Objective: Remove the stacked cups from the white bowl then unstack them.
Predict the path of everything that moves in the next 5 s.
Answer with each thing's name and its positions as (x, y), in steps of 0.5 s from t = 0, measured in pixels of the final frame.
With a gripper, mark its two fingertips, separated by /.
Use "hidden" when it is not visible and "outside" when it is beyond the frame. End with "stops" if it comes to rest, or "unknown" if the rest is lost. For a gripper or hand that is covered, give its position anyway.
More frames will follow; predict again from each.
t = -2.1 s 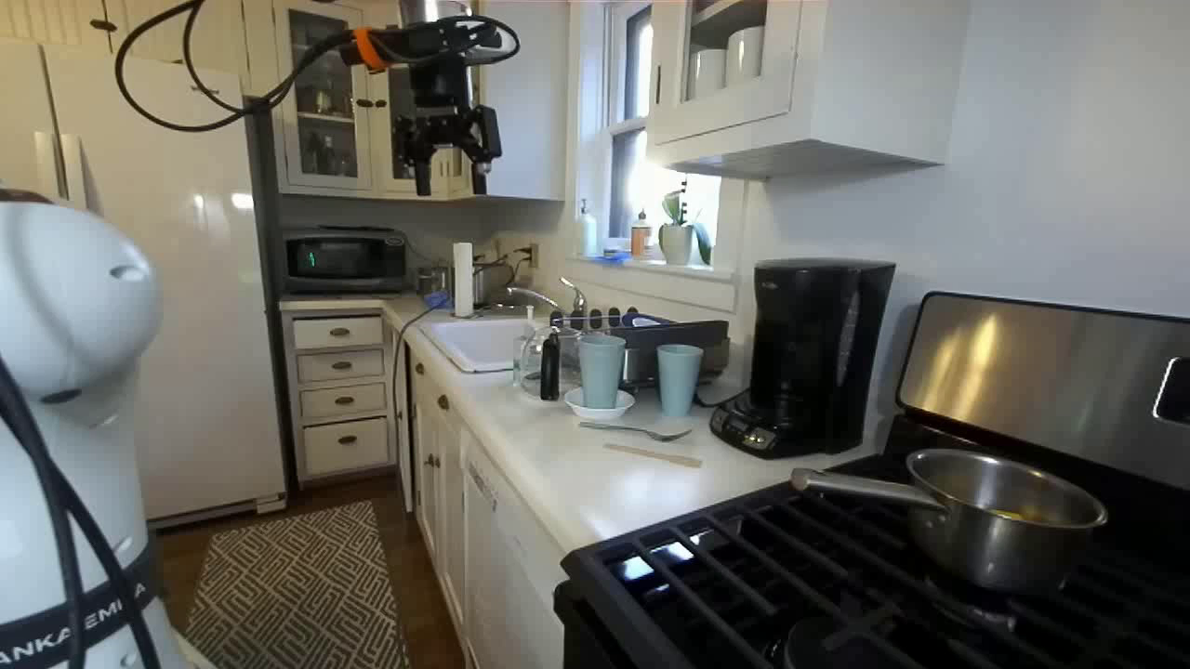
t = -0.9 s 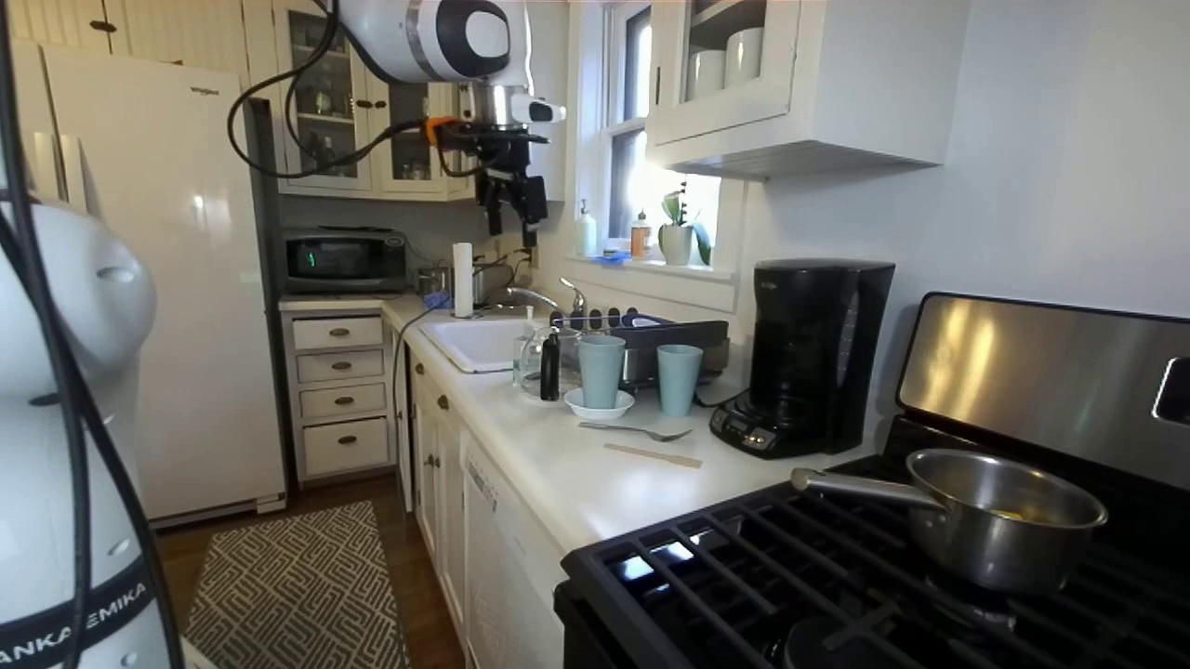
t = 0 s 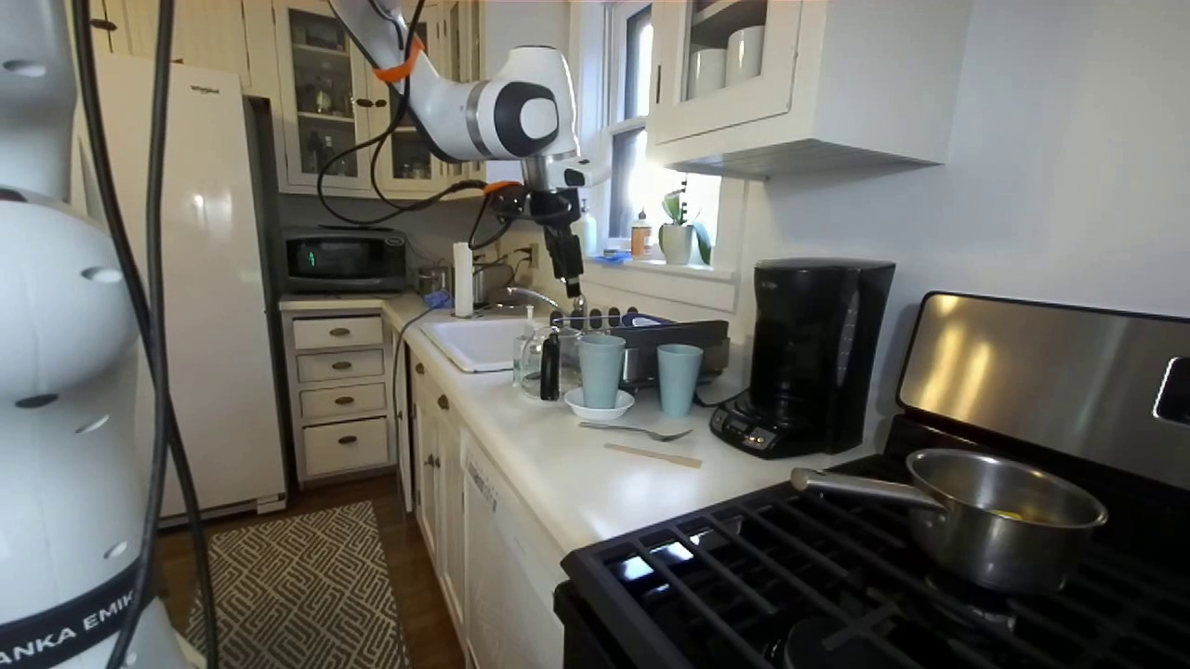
light blue cup: (601, 370) (601, 370) (601, 370) (601, 370) (599, 369) (595, 364) (595, 335) (638, 320) (662, 350) (666, 366) (675, 372)
light blue cup: (601, 375) (601, 375) (601, 375) (601, 375) (599, 374) (595, 370) (595, 341) (638, 325) (662, 355) (666, 372) (675, 377)
gripper: (575, 296)/(562, 278) (586, 315)/(575, 296) (605, 343)/(597, 324) (609, 350)/(605, 337) (612, 348)/(611, 344) (603, 345)/(603, 344) (602, 315)/(602, 314) (646, 293)/(646, 292) (675, 322)/(674, 322) (681, 337)/(681, 336) (691, 342)/(690, 341)

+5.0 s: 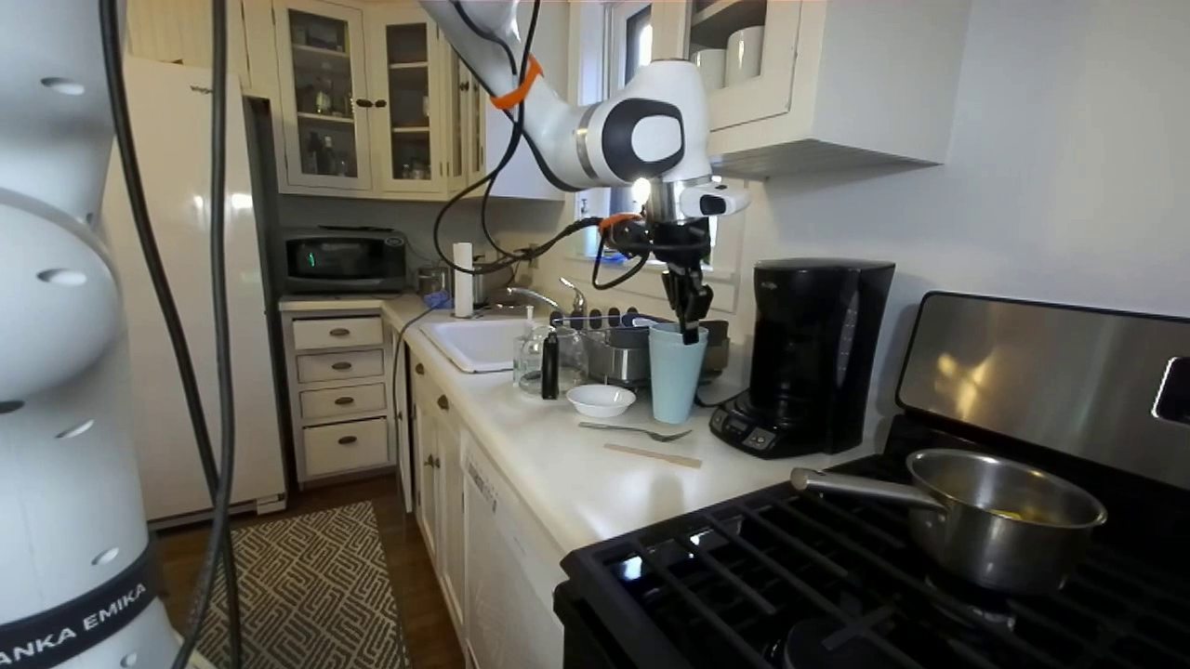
light blue cup: (675, 372) (710, 387) (707, 380) (701, 372) (691, 364) (660, 362) (629, 360) (607, 366) (620, 405) (627, 426) (627, 426)
light blue cup: (675, 377) (710, 393) (705, 404) (697, 416) (690, 426) stops
flat wooden stick: (653, 453) (653, 453) (637, 449) (621, 444) (606, 440) stops
gripper: (691, 342)/(690, 341) (725, 352)/(723, 351) (723, 356)/(722, 355) (712, 358)/(711, 357) (711, 329)/(710, 328) (673, 273)/(672, 273) (623, 290)/(623, 289) (617, 343)/(617, 342) (627, 404)/(627, 403) (632, 404)/(631, 394) (622, 336)/(614, 315)

